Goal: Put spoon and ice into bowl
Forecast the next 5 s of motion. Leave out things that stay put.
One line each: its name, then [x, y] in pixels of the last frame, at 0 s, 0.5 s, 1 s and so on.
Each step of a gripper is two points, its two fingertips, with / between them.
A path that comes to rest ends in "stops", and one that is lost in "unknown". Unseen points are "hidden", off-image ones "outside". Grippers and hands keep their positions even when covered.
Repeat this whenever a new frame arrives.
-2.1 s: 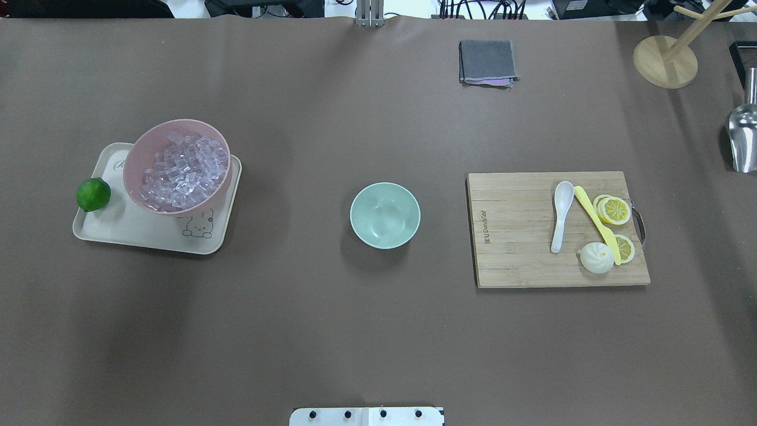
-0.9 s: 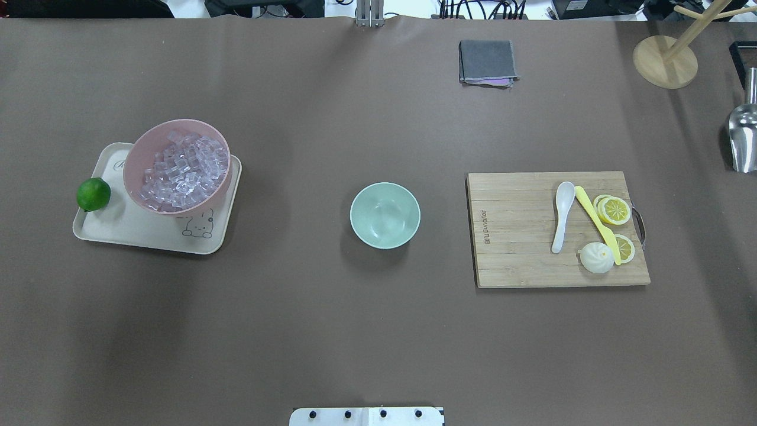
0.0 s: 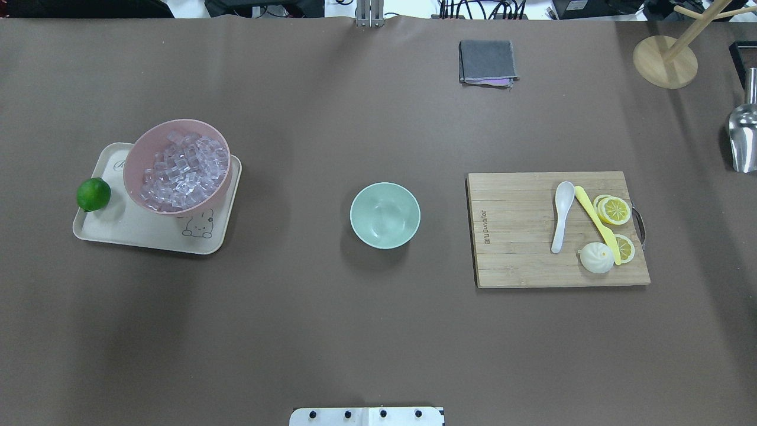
robot's left gripper: outside outside outside outside outside/[0, 102] [38, 105]/[81, 111] [126, 140]/[167, 146] [159, 161]/[194, 167] [177, 171]/[201, 176] [179, 174]/[202, 179] [173, 176]/[196, 182]
robot's right gripper: outside outside outside outside outside outside outside outside [753, 143]/outside [747, 142]/outside [745, 142]/outside

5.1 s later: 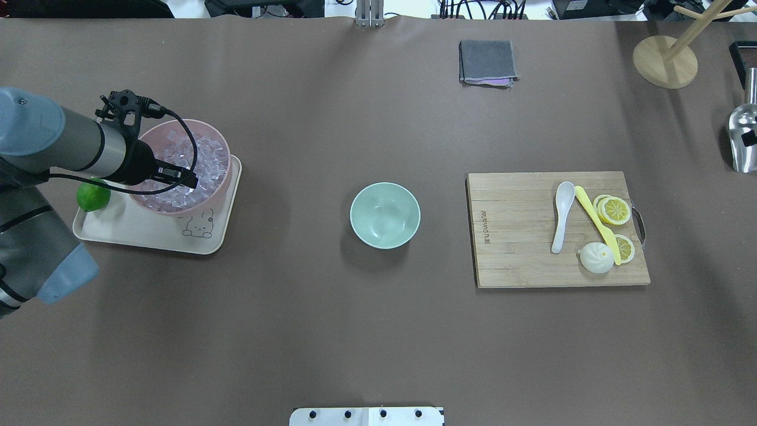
clear ice cube: [186, 188] [186, 188] [186, 188] [186, 188] [186, 188] [185, 189] [182, 185] [170, 162] [189, 127] [267, 157] [328, 184]
robot's left gripper: [172, 177]/[195, 182] [171, 181]/[188, 185] [171, 181]/[188, 185] [174, 180]/[191, 184] [174, 181]/[190, 185] [174, 183]/[185, 186] [175, 180]/[185, 183] [156, 147]/[167, 149] [200, 118]/[211, 116] [278, 145]/[289, 141] [320, 181]/[331, 178]
robot's right gripper: [745, 142]/outside [745, 142]/outside [745, 142]/outside [745, 142]/outside [746, 142]/outside [745, 141]/outside [744, 138]/outside [727, 137]/outside [630, 148]/[677, 151] [573, 179]/[620, 183] [554, 193]/[598, 196]

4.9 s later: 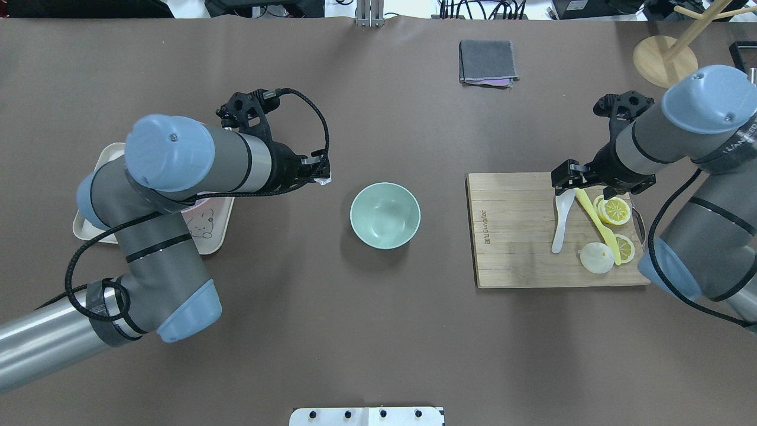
white spoon: [562, 213] [562, 213] [562, 213] [562, 213] [562, 213] [559, 213] [555, 204] [551, 187] [534, 180] [495, 190] [449, 207]
clear ice cube: [323, 179] [338, 194] [341, 195] [343, 195] [344, 195] [346, 195] [358, 196] [380, 200] [378, 223] stops
robot's left gripper: [313, 173]/[324, 170] [328, 190]/[339, 187] [331, 191]/[342, 188] [333, 190]/[344, 187] [334, 190]/[345, 187] [337, 189]/[348, 186] [342, 192]/[354, 189] [364, 200]/[375, 197] [369, 202]/[381, 199] [345, 199]/[382, 193] [285, 146]/[333, 143]
robot's right gripper: [559, 190]/[603, 194] [545, 202]/[586, 204] [540, 209]/[578, 211] [544, 212]/[576, 214] [547, 214]/[574, 216] [554, 217]/[563, 217] [549, 208]/[559, 209] [546, 192]/[555, 193] [533, 183]/[542, 184] [500, 186]/[510, 187] [452, 205]/[463, 206]

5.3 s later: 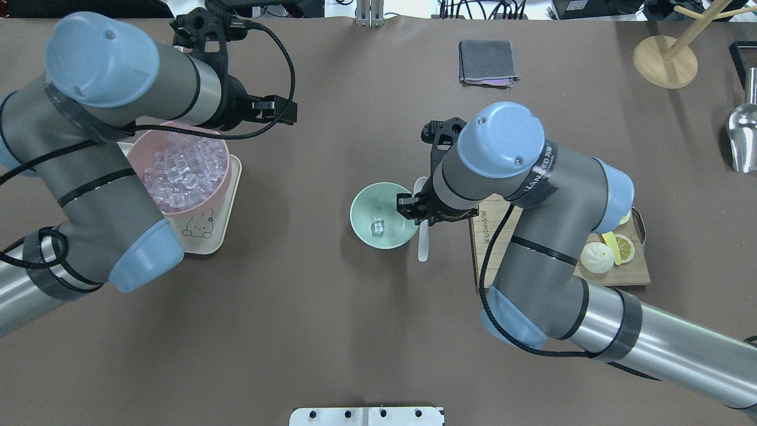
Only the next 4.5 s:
white spoon: [422, 217] [409, 223] [397, 229] [389, 233] stops
robot's left gripper: [244, 119]/[293, 120] [221, 111]/[270, 113] [213, 112]/[262, 113] [194, 103]/[243, 108] [110, 79]/[160, 90] outside outside outside outside outside
robot's right gripper: [424, 218]/[434, 219] [387, 232]/[397, 232] [378, 232]/[392, 233] [384, 197]/[429, 198] [518, 148]/[562, 139] [702, 146]/[742, 129] outside outside stops

